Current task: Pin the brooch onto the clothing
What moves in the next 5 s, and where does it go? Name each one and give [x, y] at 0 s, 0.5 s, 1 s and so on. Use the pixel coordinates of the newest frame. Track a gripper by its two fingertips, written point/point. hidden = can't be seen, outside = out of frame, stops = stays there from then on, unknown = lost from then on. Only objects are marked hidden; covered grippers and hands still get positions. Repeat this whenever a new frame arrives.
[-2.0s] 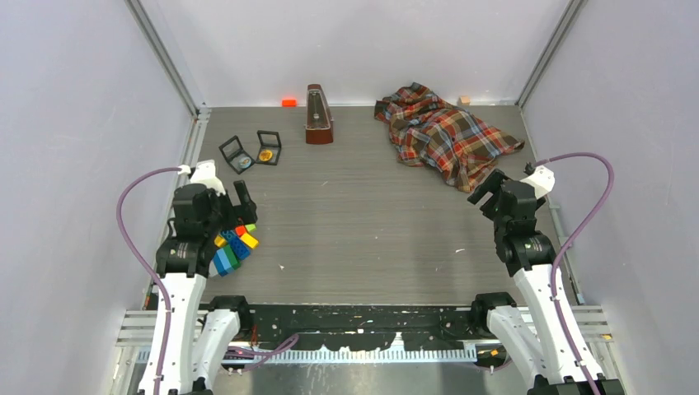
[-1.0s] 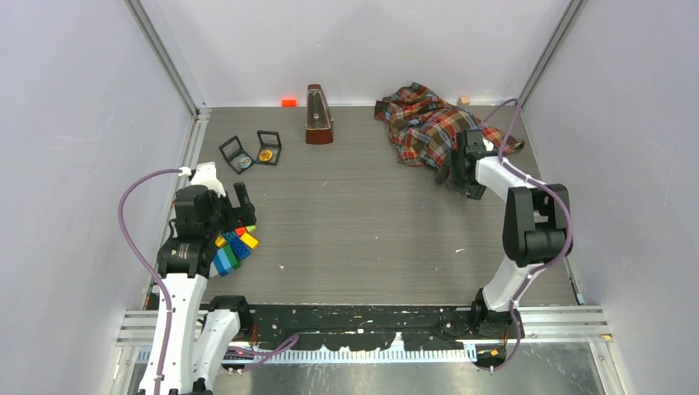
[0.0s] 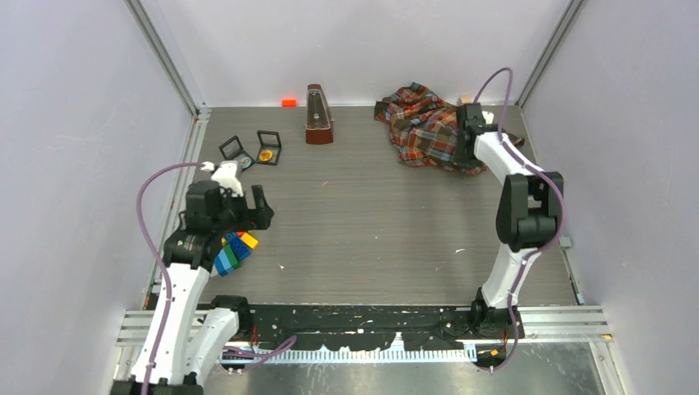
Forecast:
plaid shirt: [441, 130] [477, 137] [500, 224] [500, 207] [498, 209] [498, 212] [488, 206] [466, 157] [463, 185] [427, 212] [435, 223]
robot's left gripper: [243, 211]/[273, 211] [341, 209]/[365, 223] [420, 265]/[436, 295] [434, 287]/[455, 320] [448, 252]/[478, 277] [470, 255]/[496, 273] [432, 208]/[432, 208] [337, 147]/[337, 147] [307, 138]/[308, 138] [318, 144]/[347, 158] [324, 205]/[352, 210]
robot's right gripper: [467, 167]/[467, 167] [542, 61]/[543, 61] [532, 103]/[533, 103] [542, 111]/[543, 111] [538, 113]/[539, 113] [535, 116]/[536, 117] [532, 118]/[532, 118] [570, 84]/[571, 84] [635, 110]/[636, 110] [496, 128]/[497, 129] [461, 178]/[487, 191]

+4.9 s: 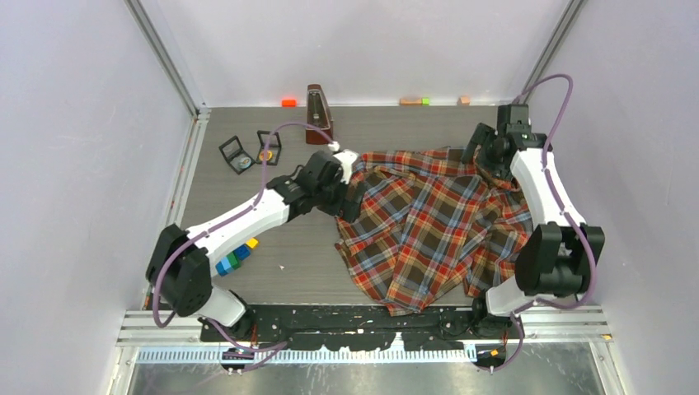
plaid shirt: [435, 223] [435, 223] [435, 223] [435, 223] [435, 224] [435, 226] [435, 226] [435, 225] [432, 204] [436, 146] [431, 175]
robot's left gripper: [331, 200]/[359, 212] [323, 198]/[347, 196] [328, 179]/[349, 178] [347, 196]/[368, 198] [351, 193]/[375, 198] [332, 180]/[352, 184] [329, 188]/[341, 189] [332, 189]/[333, 189] [310, 134]/[311, 134] [246, 68]/[247, 68] [238, 85]/[239, 85]
robot's right gripper: [465, 162]/[491, 175] [460, 197]/[480, 209] [468, 182]/[486, 193] [471, 187]/[477, 191] [483, 172]/[483, 172] [500, 163]/[500, 163] [501, 166]/[501, 166] [501, 166]/[501, 166] [526, 114]/[526, 114] [597, 66]/[597, 66] [586, 76]/[586, 76]

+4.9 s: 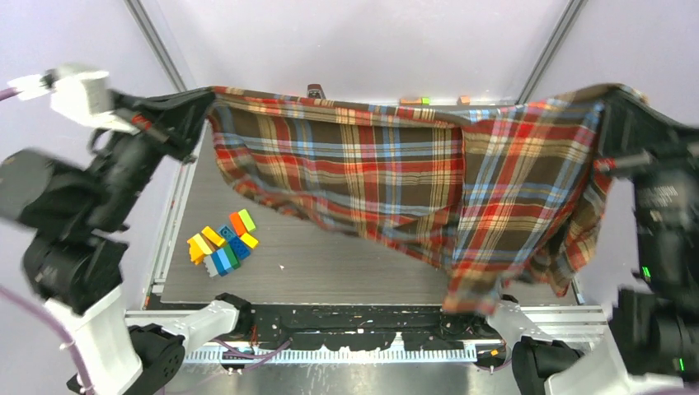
plaid shirt: [437, 180] [412, 156] [424, 94] [420, 122] [404, 193] [404, 193] [404, 193] [403, 195] [401, 197] stops
robot's left gripper: [215, 84]/[216, 85] [286, 92]/[287, 92] [252, 8]/[253, 8] [280, 200]/[287, 201] [271, 230]/[295, 231] [302, 197]/[322, 190] [329, 185]/[347, 181] [325, 185]/[343, 181] [320, 187]/[338, 183] [308, 199]/[327, 193] [301, 206]/[322, 201]
robot's right gripper: [614, 82]/[614, 82] [509, 84]/[509, 84] outside [507, 198]/[513, 206] [494, 207]/[509, 232] [484, 197]/[506, 217] [515, 192]/[526, 206] [494, 198]/[507, 213] [488, 202]/[504, 215] [509, 205]/[524, 216] [508, 188]/[526, 202]

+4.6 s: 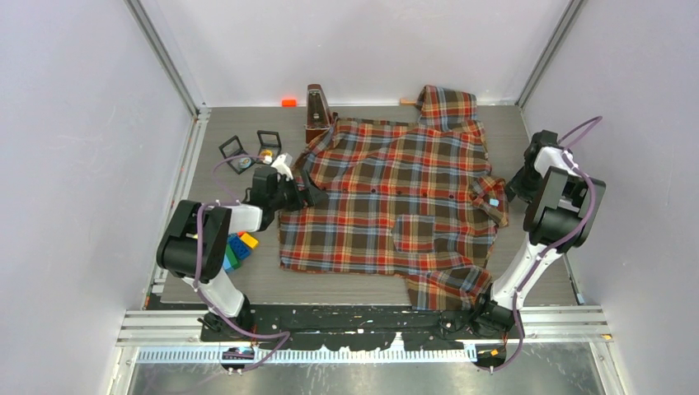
robot's left gripper: [307, 200]/[326, 195] [303, 200]/[325, 196] [315, 230]/[337, 227] [308, 245]/[329, 242] [298, 231]/[322, 230] [297, 197]/[319, 190] [313, 211]/[332, 206] [300, 241]/[323, 233] [274, 175]/[299, 165] [236, 166]/[256, 159] [238, 158]/[254, 155]
robot's right gripper: [512, 202]/[527, 212] [503, 182]/[522, 196] [469, 200]/[476, 206] [479, 207]/[485, 214] [473, 189]/[492, 204] [435, 177]/[454, 187] [417, 209]/[435, 218] [425, 229]/[444, 239] [432, 180]/[453, 192] stops

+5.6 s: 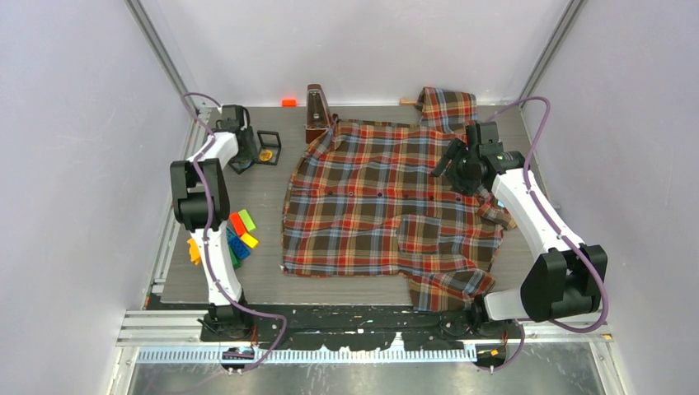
round silver-white brooch: [244, 161] [244, 163] [244, 163] [268, 164] [311, 179] [336, 180] [342, 173] [342, 172] [344, 161] [356, 125] [359, 120]
robot's left gripper: [240, 160]/[252, 158] [243, 161]/[247, 160] [243, 161]/[243, 161] [258, 152]/[259, 152] [307, 170]/[308, 170] [332, 174]/[332, 174] [337, 165]/[337, 165] [338, 165]/[338, 165] [337, 158]/[341, 148] [357, 140]/[363, 132] [356, 127]/[358, 123]
robot's right gripper: [432, 175]/[451, 188] [432, 175]/[451, 188] [432, 175]/[451, 188] [417, 166]/[433, 178] [362, 165]/[373, 173] [349, 171]/[354, 177] [347, 170]/[349, 174] [348, 171]/[348, 171] [351, 162]/[351, 162] [363, 128]/[363, 128] [364, 123]/[364, 123]

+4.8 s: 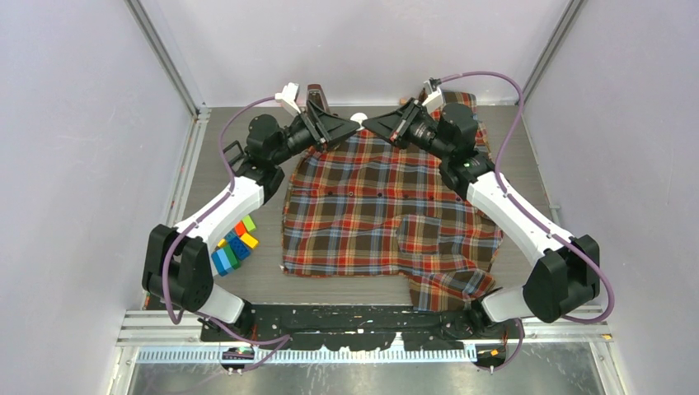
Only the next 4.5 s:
round silver-white brooch: [358, 120] [359, 120] [363, 137] [366, 152] [365, 154] [364, 155] [364, 156] [361, 157] [355, 170] [360, 200]
robot's left gripper: [355, 129]/[358, 123] [358, 123]/[358, 123] [361, 141]/[361, 141] [363, 155]/[363, 155] [363, 155]/[363, 155] [363, 156]/[363, 156] [362, 159]/[362, 159] [359, 158]/[360, 157] [353, 170]/[353, 170] [359, 207]/[360, 207]
robot's right gripper: [364, 124]/[364, 124] [365, 123]/[365, 123] [381, 118]/[385, 127] [372, 144]/[373, 149] [367, 155]/[368, 157] [366, 158]/[367, 159] [365, 161]/[366, 162] [363, 156]/[365, 159] [374, 147]/[380, 155] [414, 196]/[427, 202]

